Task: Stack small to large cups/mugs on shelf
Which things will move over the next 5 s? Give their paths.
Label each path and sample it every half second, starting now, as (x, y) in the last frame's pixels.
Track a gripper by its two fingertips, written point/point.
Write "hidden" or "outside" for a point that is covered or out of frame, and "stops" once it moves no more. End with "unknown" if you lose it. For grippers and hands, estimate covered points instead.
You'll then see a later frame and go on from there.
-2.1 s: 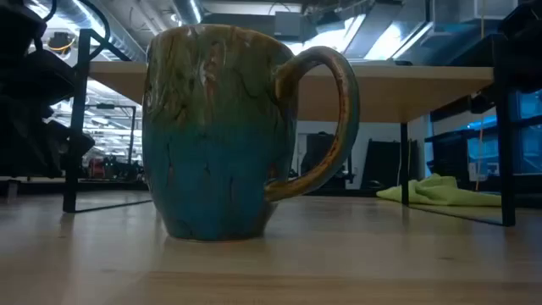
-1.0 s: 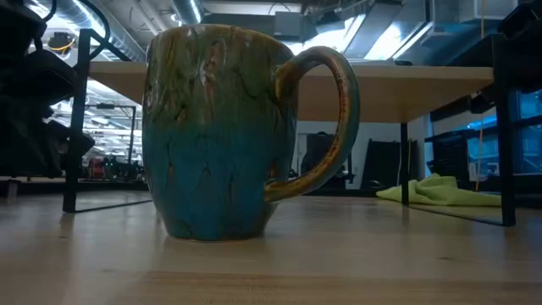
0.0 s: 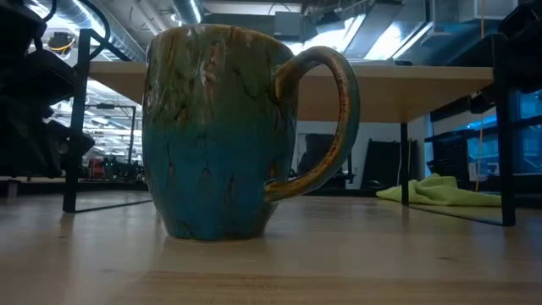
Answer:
wooden shelf with black metal legs: (290, 103) (290, 103) (290, 103) (290, 103) (290, 103) (290, 103) (290, 103) (290, 103) (290, 103) (295, 96) (315, 71)
robot's left gripper: (54, 176)/(44, 173) (54, 176)/(44, 173) (78, 171)/(67, 172) (78, 171)/(67, 172) (78, 171)/(67, 172) (78, 171)/(67, 172) (78, 171)/(67, 172) (78, 171)/(67, 172) (91, 159)/(82, 160) (121, 94)/(113, 90) (137, 20)/(131, 10)
robot's right gripper: (461, 58)/(449, 69) outside/(453, 1) outside outside outside outside outside outside outside outside outside

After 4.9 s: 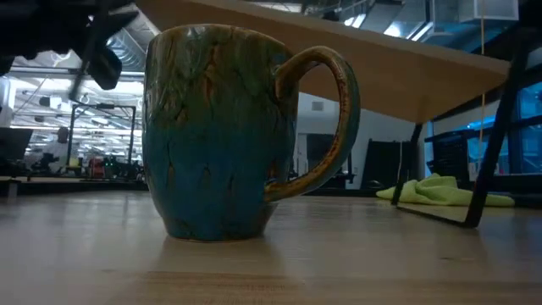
wooden shelf with black metal legs: (315, 68) (317, 85) (319, 103) stops
robot's left gripper: (138, 12)/(132, 2) (126, 93)/(121, 86) (63, 49)/(53, 36) outside outside outside outside (4, 41)/outside (0, 47)/outside (16, 53)/(14, 52) (17, 54)/(14, 52)

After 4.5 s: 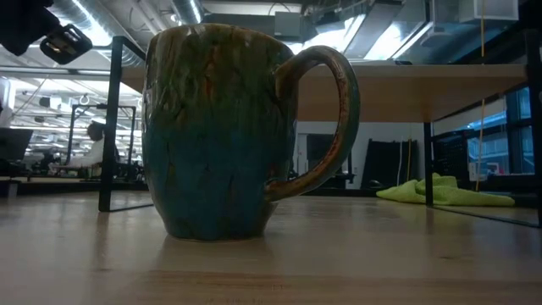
robot's left gripper: (16, 53)/(14, 52) (17, 54)/(14, 52) (24, 56)/(22, 55) (30, 59)/(29, 58) (36, 61)/(33, 60) (36, 61)/(34, 60) (41, 63)/(39, 62) stops
robot's right gripper: outside outside outside outside/(216, 15) outside/(243, 2) (230, 16)/(232, 41) (226, 43)/(230, 62) (215, 73)/(222, 85) (195, 76)/(207, 90) (200, 77)/(205, 83) (205, 60)/(209, 68)

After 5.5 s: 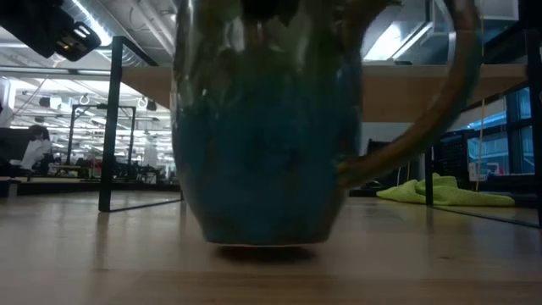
blue-green glazed ceramic mug: (285, 91) (275, 21) (332, 4) (372, 1) (371, 2) (339, 8) (351, 19) (363, 18) (376, 18) stops
robot's left gripper: (48, 56)/(45, 55) (52, 68)/(50, 67) (54, 84)/(52, 83) (62, 89)/(61, 88) stops
robot's right gripper: (263, 30)/(264, 41) outside outside outside outside outside outside outside outside outside outside

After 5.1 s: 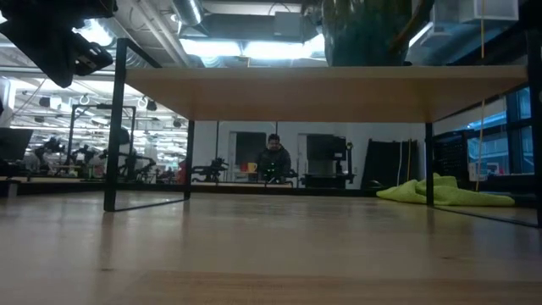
robot's left gripper: (66, 87)/(64, 86) (66, 87)/(64, 86) (66, 86)/(64, 85) (92, 55)/(90, 54) outside (260, 10)/(259, 9) (301, 26)/(301, 24) (320, 33)/(320, 31) (324, 35)/(324, 34) (319, 41)/(319, 40) (332, 20)/(332, 18)

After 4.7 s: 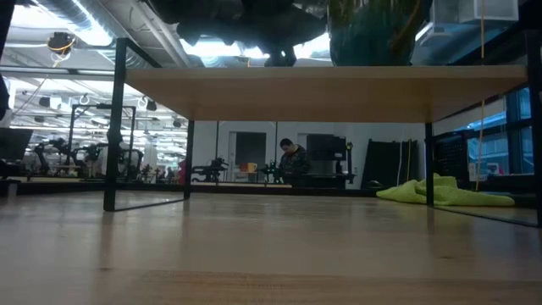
blue-green glazed ceramic mug: (376, 19) (377, 19) (383, 18) (388, 18) stops
robot's left gripper: (323, 32)/(323, 30) (334, 24)/(334, 22) (342, 28)/(342, 27) (343, 26)/(342, 24) (339, 15)/(338, 12) (337, 3)/(336, 1) (317, 16)/(317, 14) (203, 13)/(203, 13) (22, 20)/(16, 16) outside outside

